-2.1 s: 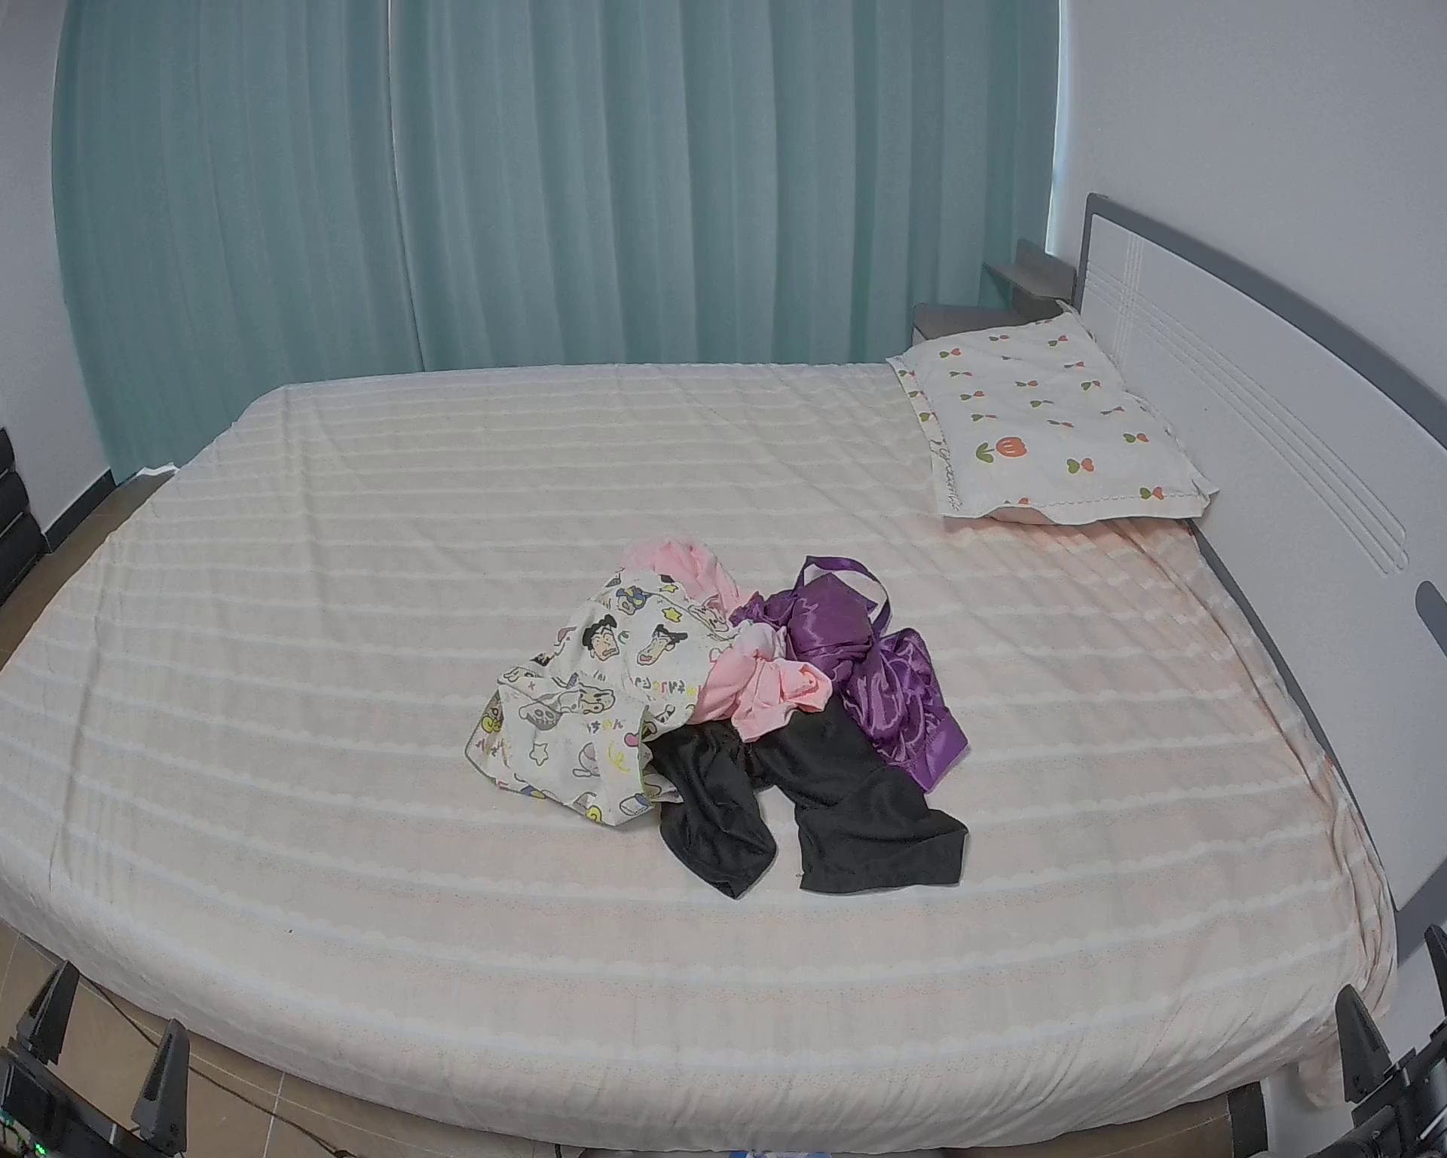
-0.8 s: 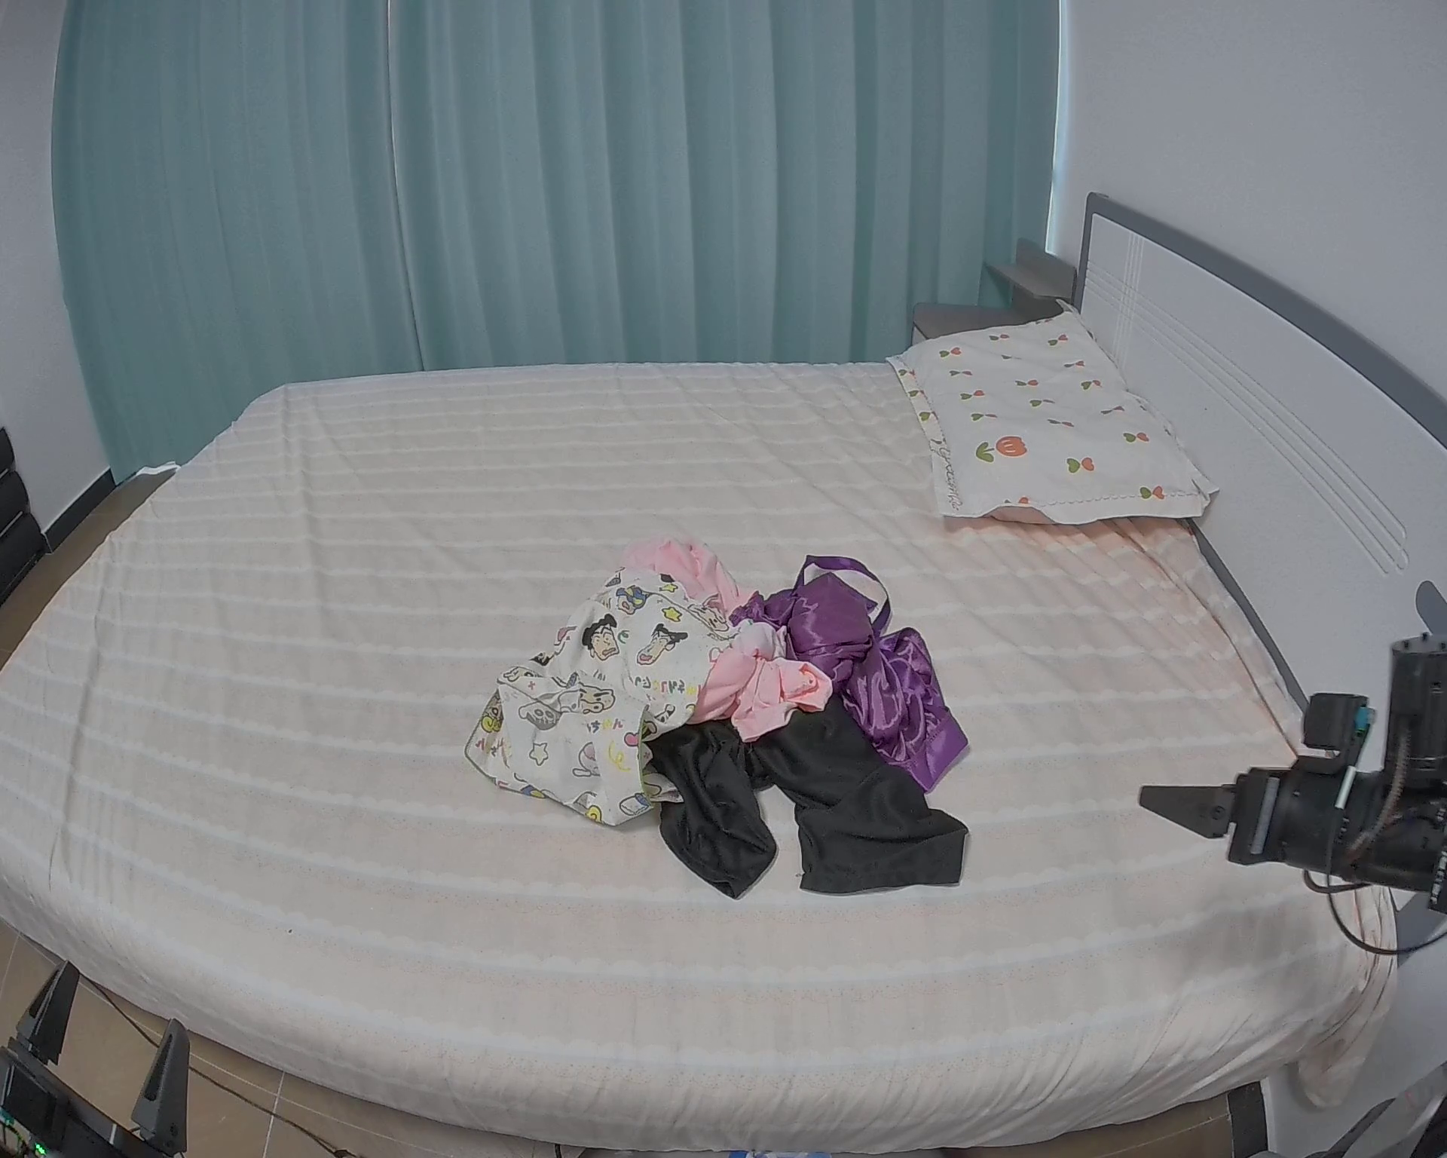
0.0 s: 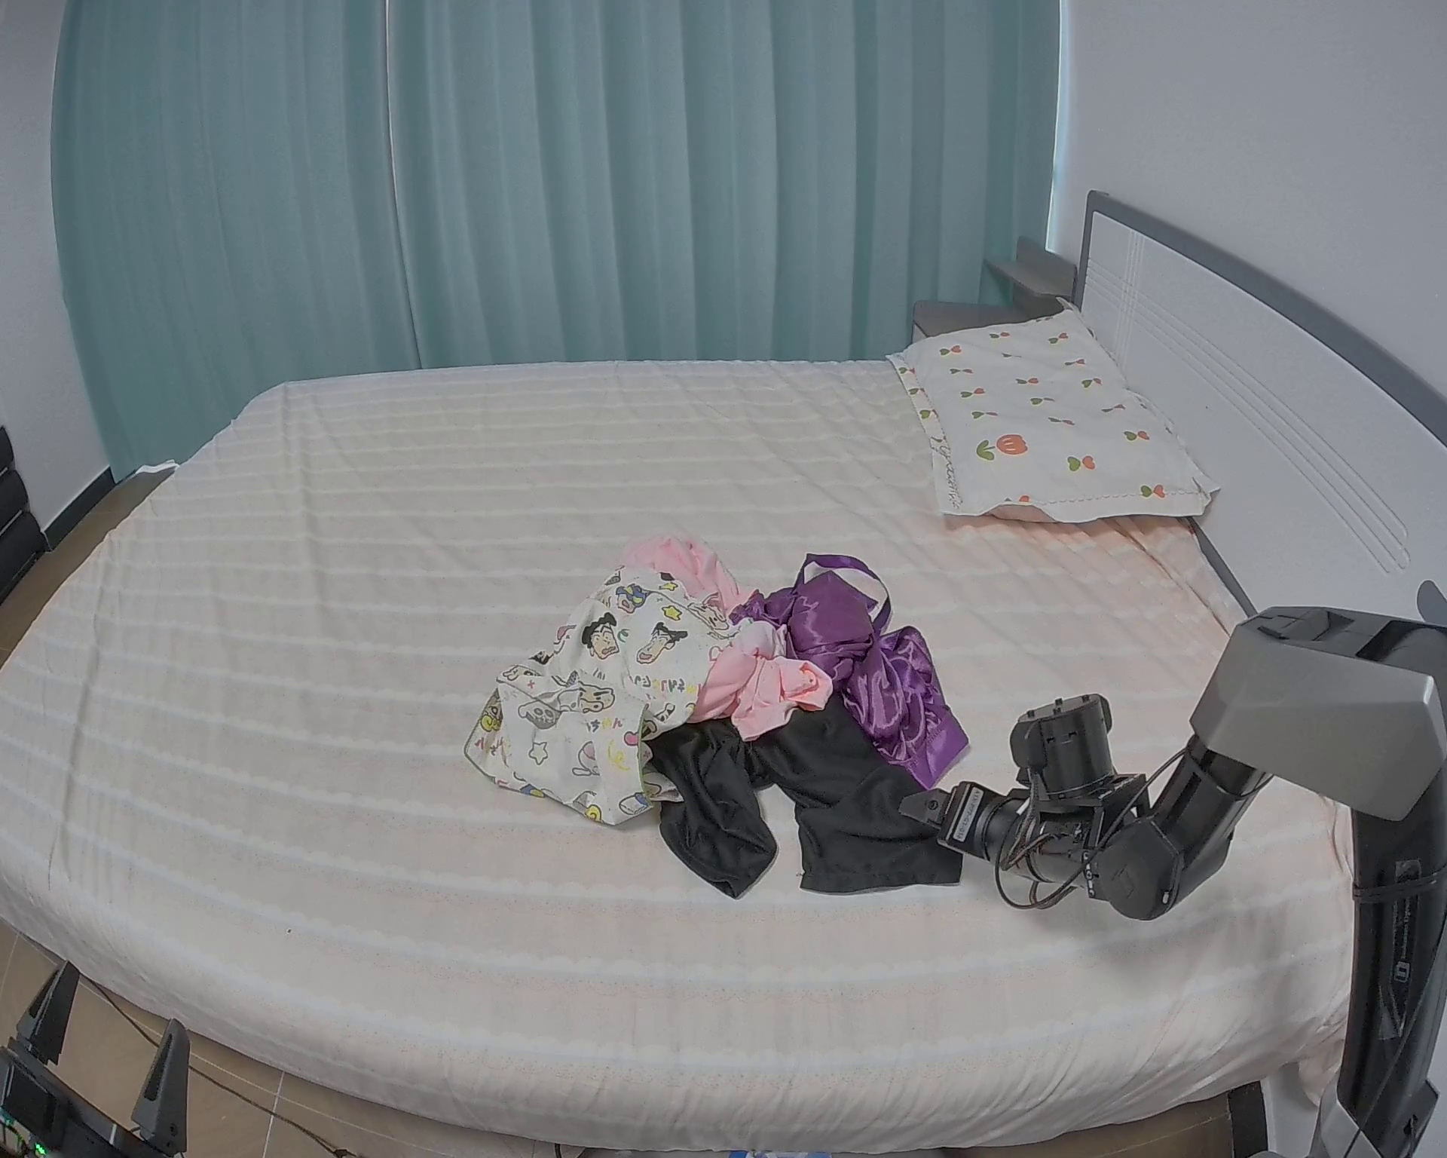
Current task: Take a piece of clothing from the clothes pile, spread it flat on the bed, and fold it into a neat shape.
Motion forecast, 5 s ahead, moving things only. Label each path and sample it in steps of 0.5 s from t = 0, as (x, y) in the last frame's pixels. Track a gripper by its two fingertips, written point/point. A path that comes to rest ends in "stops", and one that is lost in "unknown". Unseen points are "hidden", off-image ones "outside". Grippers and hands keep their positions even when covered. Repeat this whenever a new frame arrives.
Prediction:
robot's left gripper: (73, 966)/(176, 1024) (73, 966)/(176, 1024) (73, 966)/(176, 1024) (73, 966)/(176, 1024) (52, 943)/(152, 1005) (130, 881)/(227, 937) (318, 848)/(423, 851) (552, 863)/(659, 836) (672, 853)/(769, 822) (694, 846)/(778, 820) (700, 866)/(706, 864)
robot's right gripper: (907, 804)/(988, 839) (895, 810)/(972, 845) (909, 833)/(922, 839) (926, 844)/(930, 847) (918, 849)/(922, 852) (917, 854)/(921, 858) (917, 856)/(920, 860) (916, 857)/(920, 860) (914, 855)/(917, 858) (913, 855)/(917, 859) (919, 832)/(922, 836)

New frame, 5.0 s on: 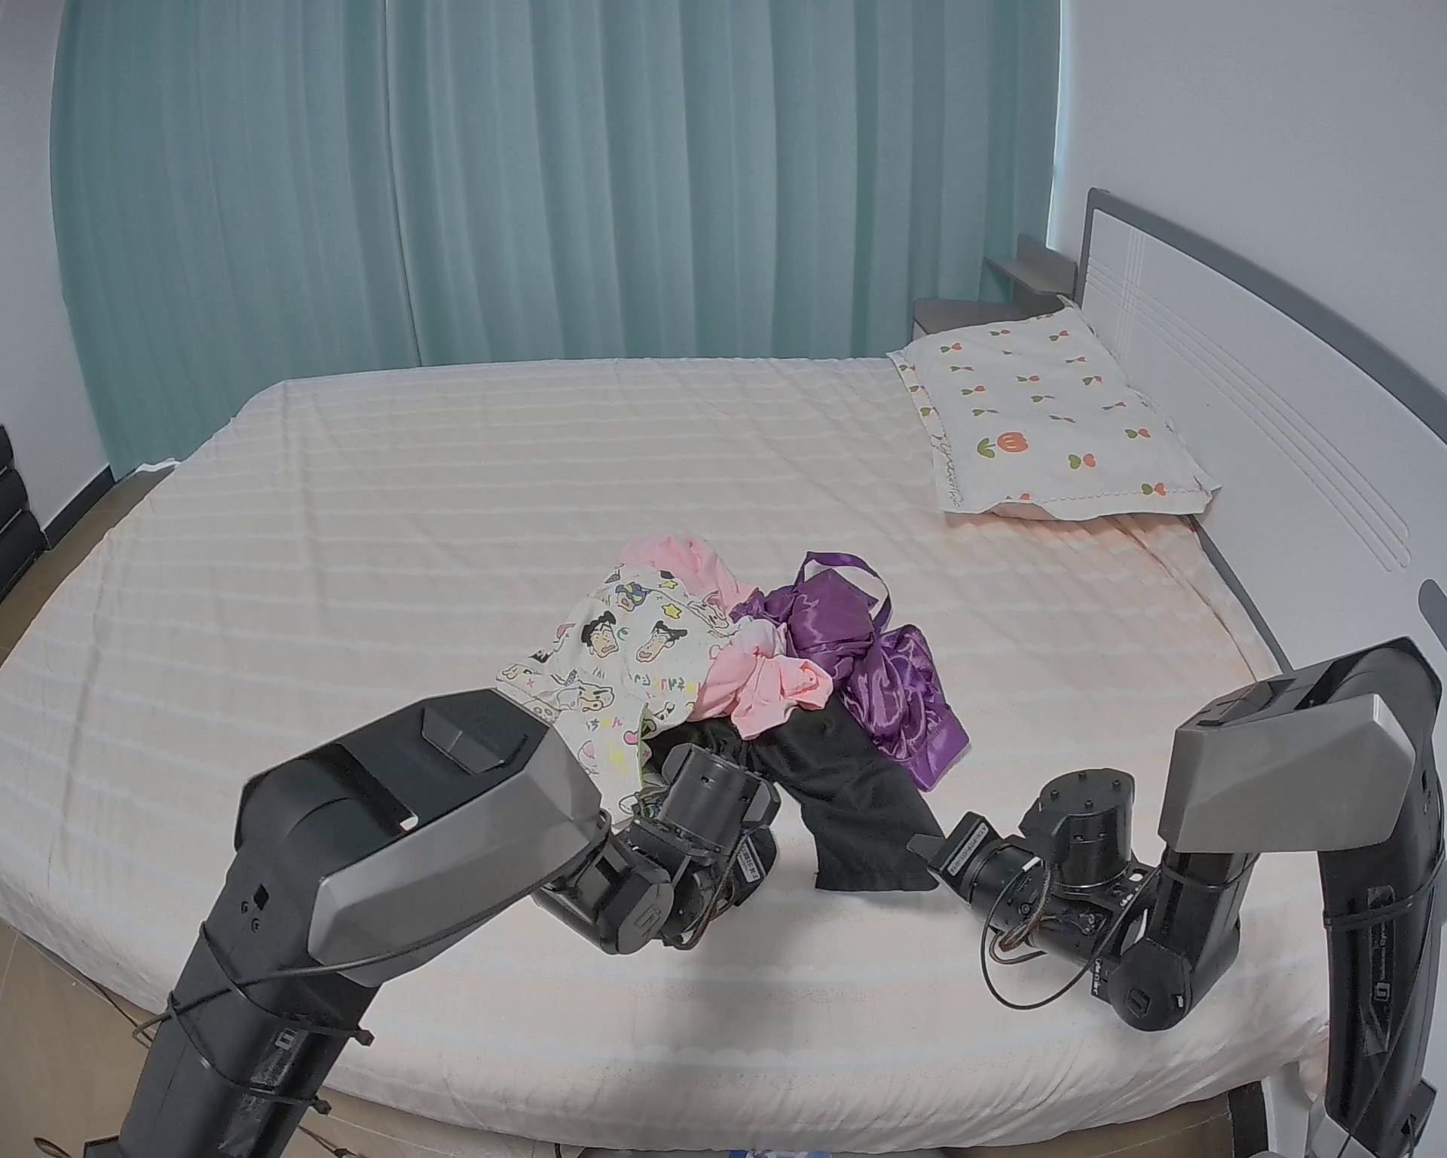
black T-shirt: (803, 789) (798, 765) (806, 772) (828, 797) (829, 781) (837, 772) (846, 763) (847, 755) (821, 751) (809, 749) (801, 747)
pink garment: (726, 642) (726, 638) (727, 665) (732, 669) (733, 654) (761, 646) (788, 638) (828, 630) (920, 623) (986, 622) (1045, 622)
robot's left gripper: (700, 866)/(706, 864) (661, 776)/(667, 772) (530, 539)/(535, 533) (477, 585)/(481, 579) (486, 622)/(490, 615) (492, 630)/(495, 624) (479, 623)/(483, 617) (464, 608)/(468, 602) (425, 584)/(428, 577) (409, 569)/(412, 562) (394, 562)/(397, 555)
robot's right gripper: (919, 832)/(922, 836) (950, 742)/(953, 745) (1040, 442)/(1042, 448) (1046, 453)/(1048, 458) (1027, 495)/(1029, 500) (1008, 517)/(1010, 522) (990, 519)/(992, 524) (958, 495)/(961, 500) (955, 468)/(957, 474) (958, 459)/(960, 464) (960, 450)/(963, 456)

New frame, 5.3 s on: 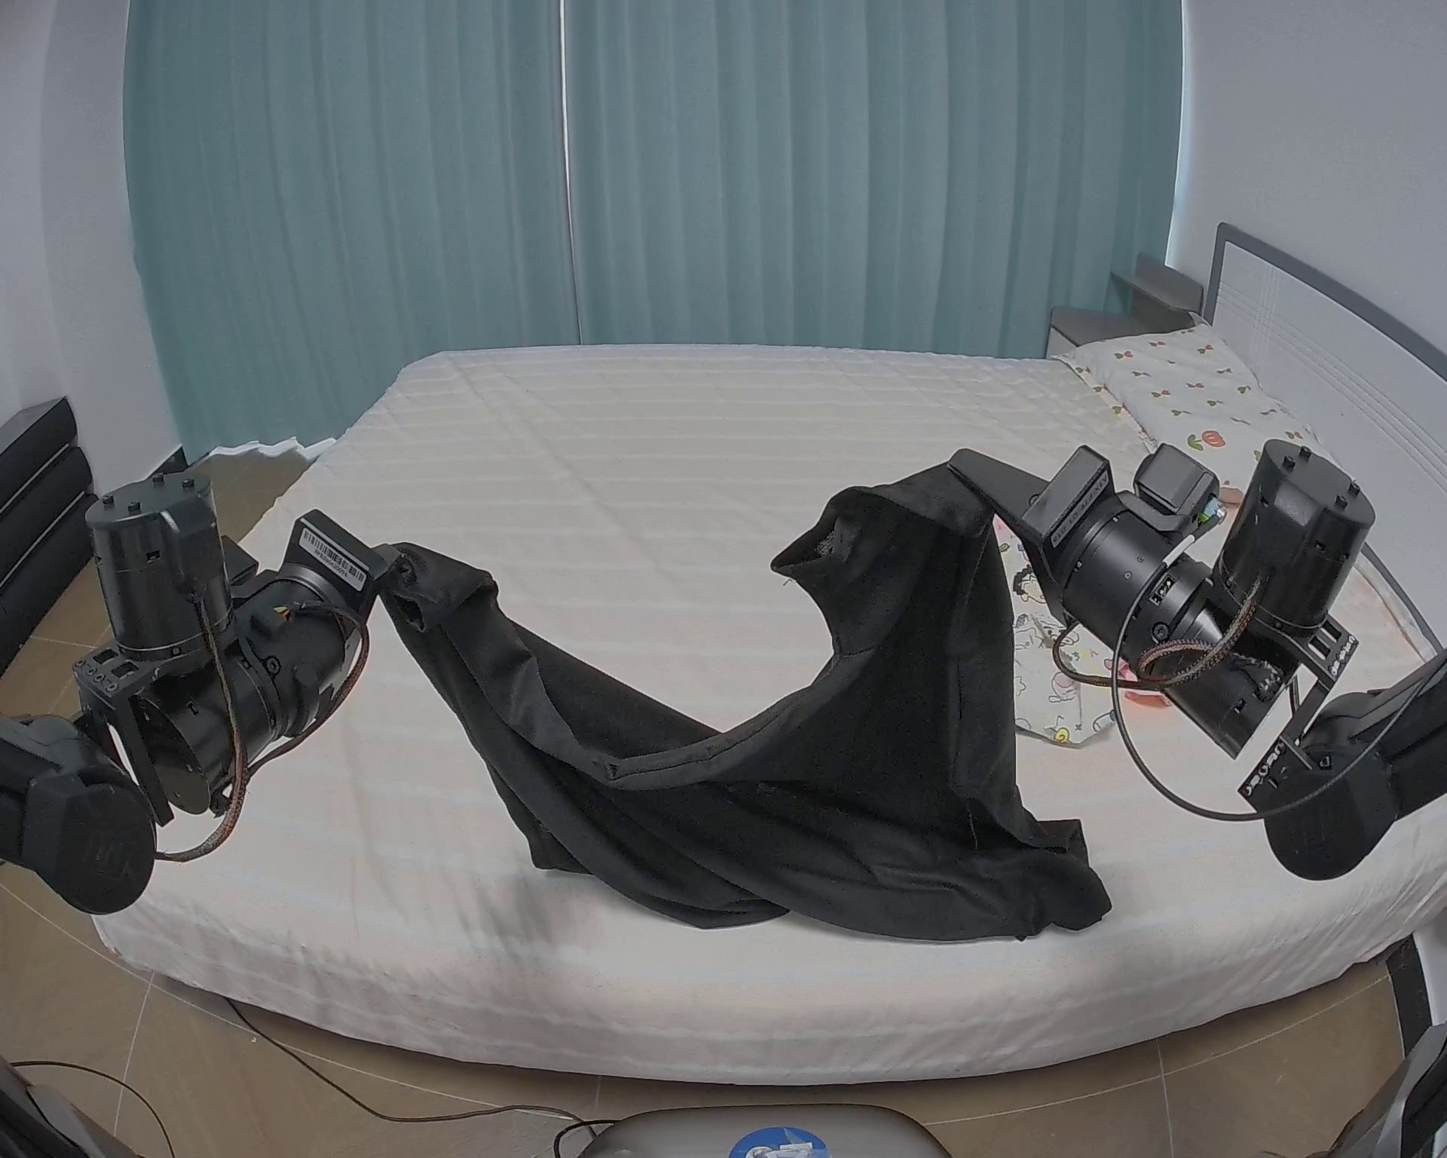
black T-shirt: (796, 746) (802, 754) (808, 762) (823, 745) (824, 732) (825, 718) (822, 735) (814, 798) (805, 854) (798, 909) (798, 914)
pink garment: (1081, 622) (1096, 613) (1111, 604) (1112, 585) (1116, 584) (1121, 582) (1130, 595) (1144, 629) (1145, 645) (1146, 658) (1146, 658)
robot's left gripper: (393, 564)/(396, 557) (405, 588)/(407, 581) (420, 620)/(423, 614) (400, 556)/(403, 549) (363, 425)/(366, 416) (440, 541)/(443, 534) (465, 562)/(468, 556) (489, 582)/(492, 577) (516, 630)/(520, 623) (506, 716)/(555, 632) (495, 765)/(548, 679)
robot's right gripper: (968, 453)/(971, 458) (998, 490)/(1001, 495) (1040, 546)/(1043, 551) (1213, 423)/(1212, 431) (1281, 149)/(1280, 158) (1085, 250)/(1086, 256) (1038, 291)/(1040, 296) (1007, 345)/(1009, 350) (968, 421)/(971, 425) (929, 550)/(992, 604) (959, 655)/(1027, 703)

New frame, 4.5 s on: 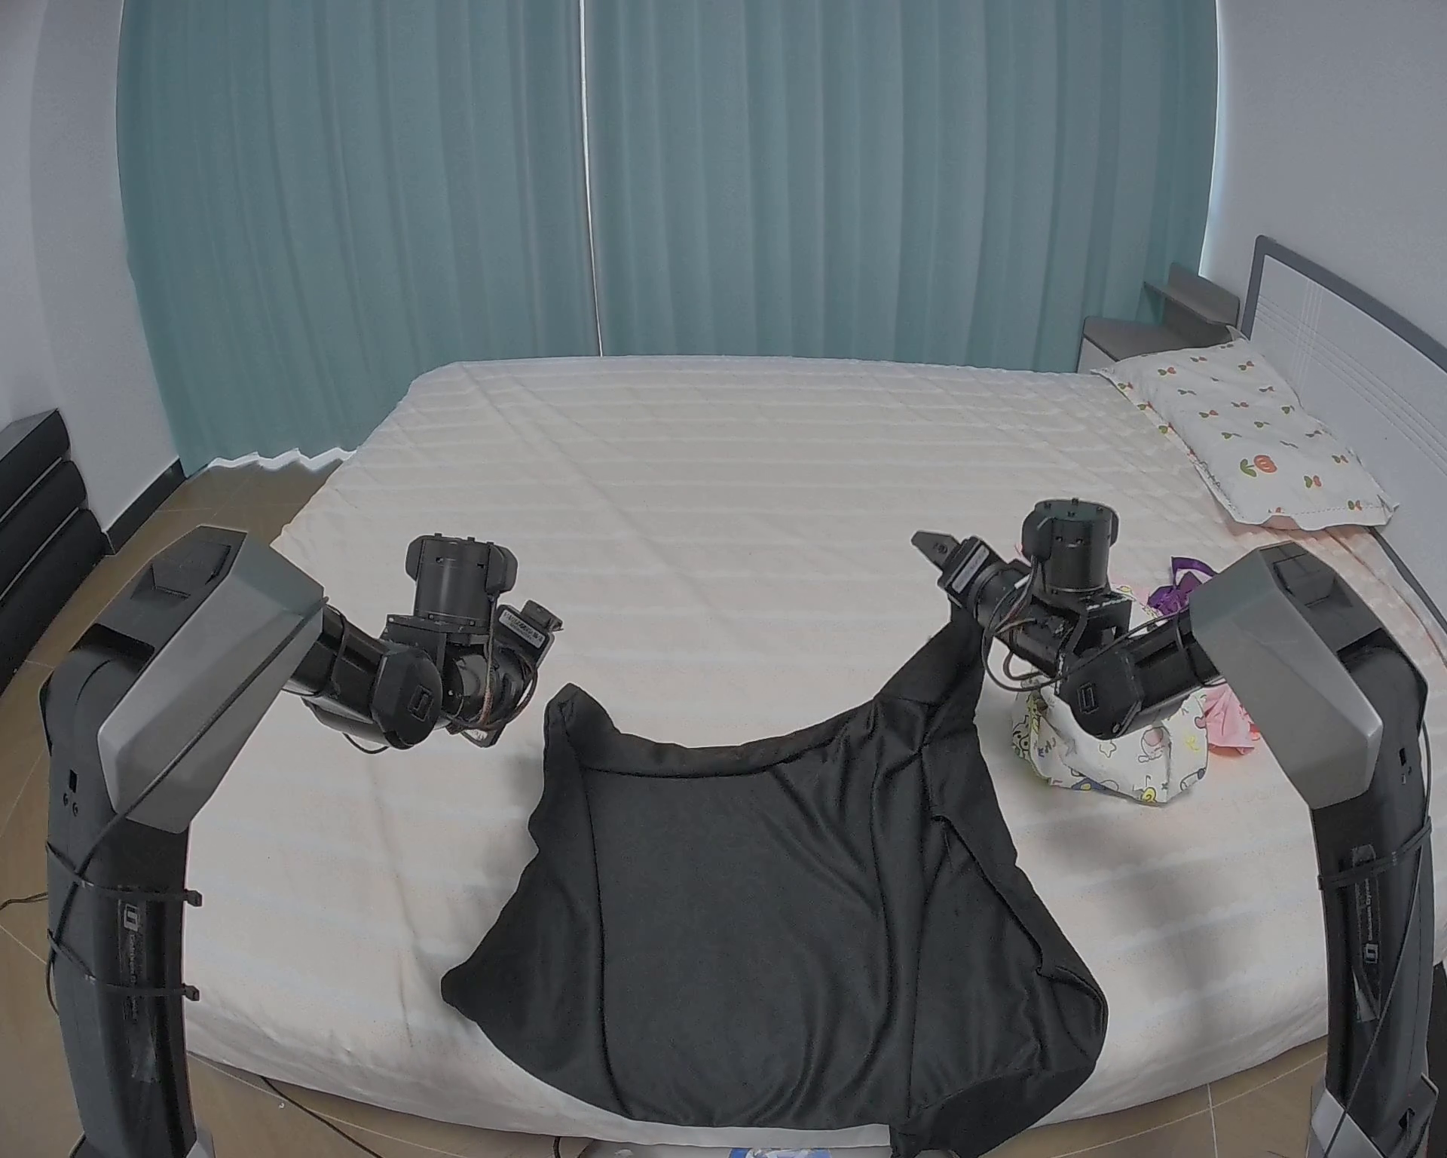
robot's left gripper: (506, 716)/(555, 632) (495, 765)/(548, 679) (508, 798)/(552, 703) (505, 803)/(546, 706) (496, 804)/(536, 708) (488, 807)/(528, 712) (476, 849)/(532, 765) (442, 944)/(530, 897) (428, 981)/(523, 948) (448, 1002)/(454, 1001) (357, 1027)/(362, 1026)
robot's right gripper: (929, 550)/(992, 604) (959, 655)/(1027, 703) (930, 748)/(1008, 780) (980, 775)/(985, 777) (1033, 645)/(1037, 647) (997, 633)/(1059, 666) (1010, 733)/(1085, 768) (1035, 794)/(1109, 831) (1035, 812)/(1106, 851) (1034, 813)/(1106, 852) (1040, 823)/(1112, 861)

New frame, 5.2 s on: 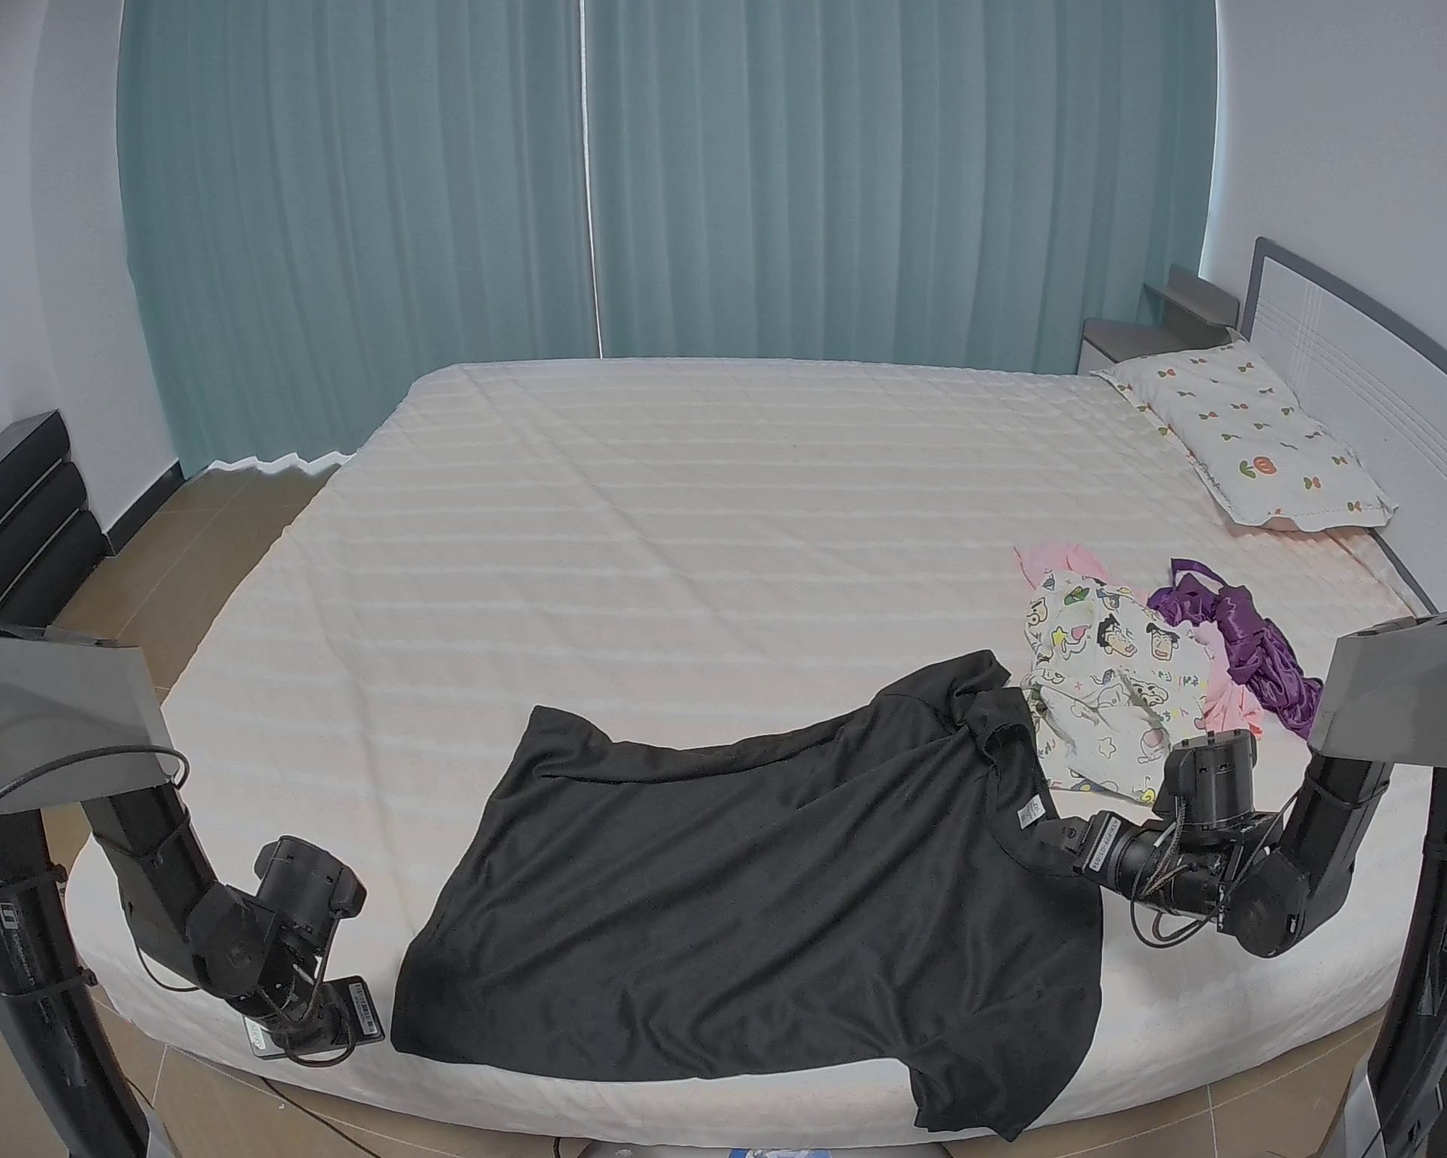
black T-shirt: (785, 898) (785, 898) (782, 878) (781, 862) (788, 864) (814, 862) (814, 862) (814, 862) (803, 867) (793, 872) (786, 882)
robot's left gripper: (318, 1043)/(364, 1035) (353, 974)/(440, 927) (385, 993)/(470, 939) (392, 990)/(474, 935) (388, 996)/(470, 942) (384, 1005)/(467, 954) (406, 996)/(494, 949) (439, 985)/(536, 952) (457, 1018)/(463, 1016) (410, 1032)/(431, 1028) (400, 957)/(490, 910)
robot's right gripper: (1043, 827)/(1115, 866) (1054, 883)/(1128, 916) (1050, 920)/(1123, 947) (1012, 944)/(1085, 963) (1091, 972)/(1096, 972) (1145, 972)/(1151, 972) (1094, 925)/(1166, 939) (1075, 925)/(1140, 952) stops

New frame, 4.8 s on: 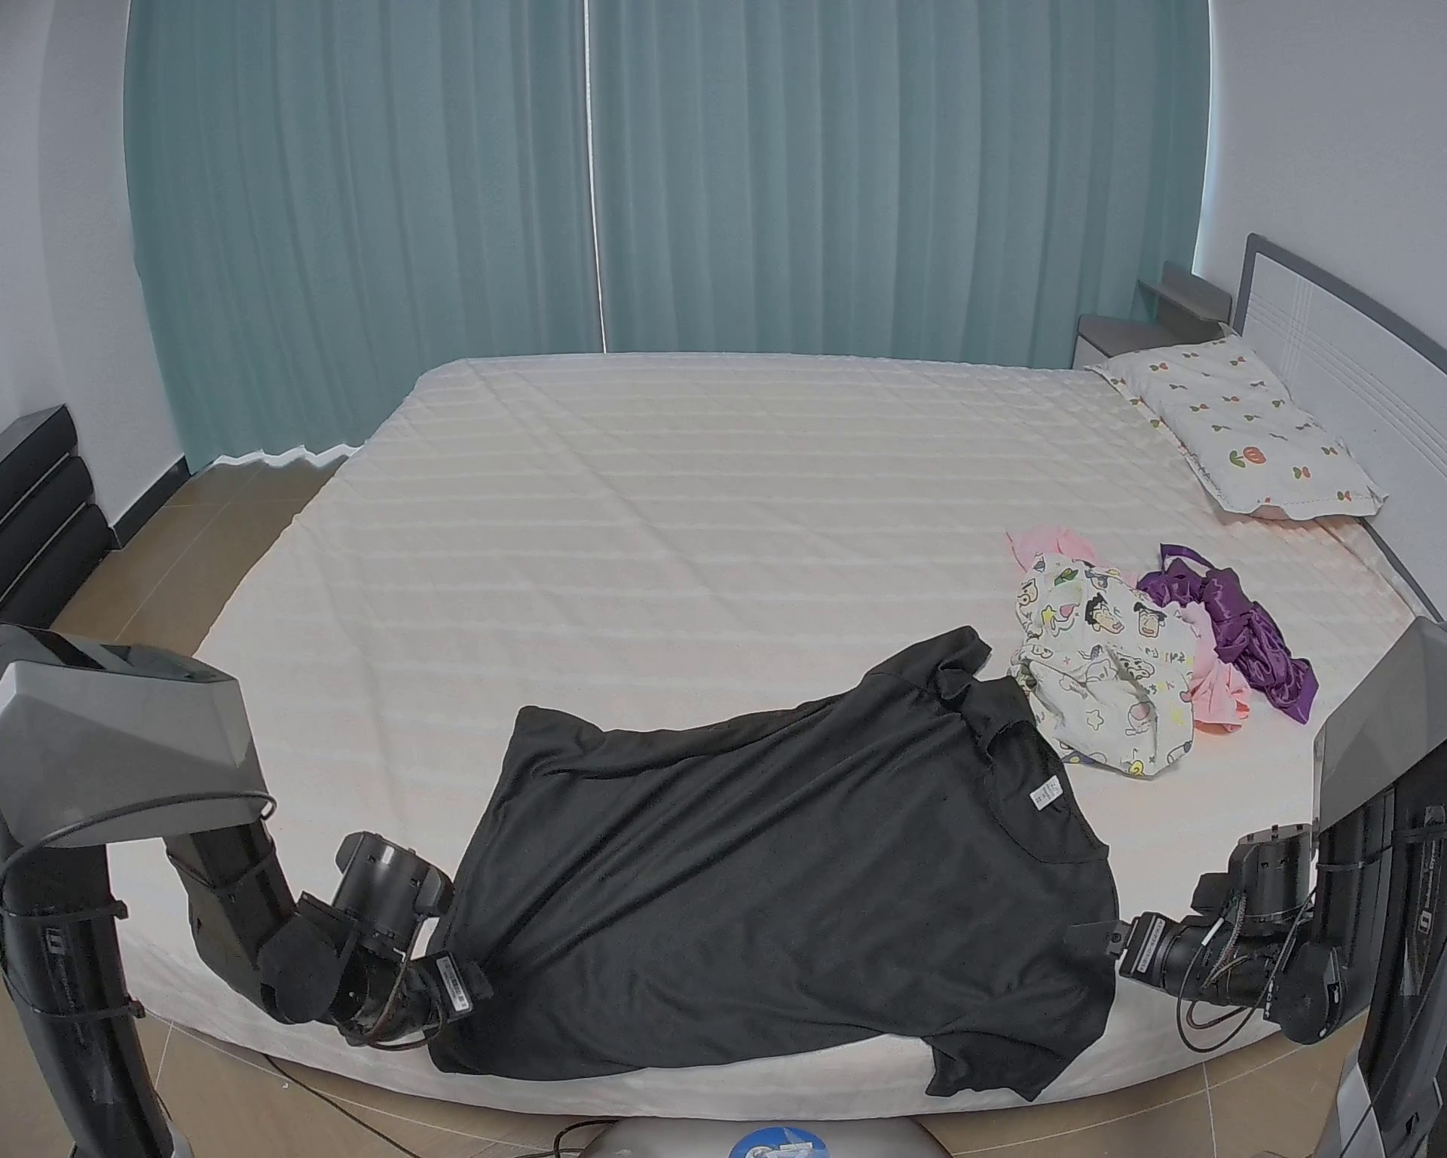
black T-shirt: (787, 875) (785, 893) (786, 919) (787, 930) (787, 930) (777, 919) (761, 907) stops
pink garment: (1137, 638) (1141, 646) (1150, 661) stops
robot's left gripper: (395, 1011)/(491, 979) (397, 912)/(482, 858) (416, 855)/(496, 793) (467, 778)/(541, 717) (509, 779)/(549, 751) (482, 732)/(485, 729) (452, 705)/(455, 702) (420, 724)/(453, 693) (417, 763)/(476, 694) (450, 829)/(497, 743) (454, 847)/(497, 757)
robot's right gripper: (1072, 931)/(1135, 960) (1067, 930)/(1130, 961) (1062, 932)/(1126, 962) (1061, 933)/(1125, 963) (1062, 932)/(1126, 962) (1061, 932)/(1125, 962) (1063, 927)/(1125, 959) (1065, 892)/(1124, 931) (1023, 771)/(1082, 822) (948, 651)/(1015, 707) (913, 663)/(991, 696)

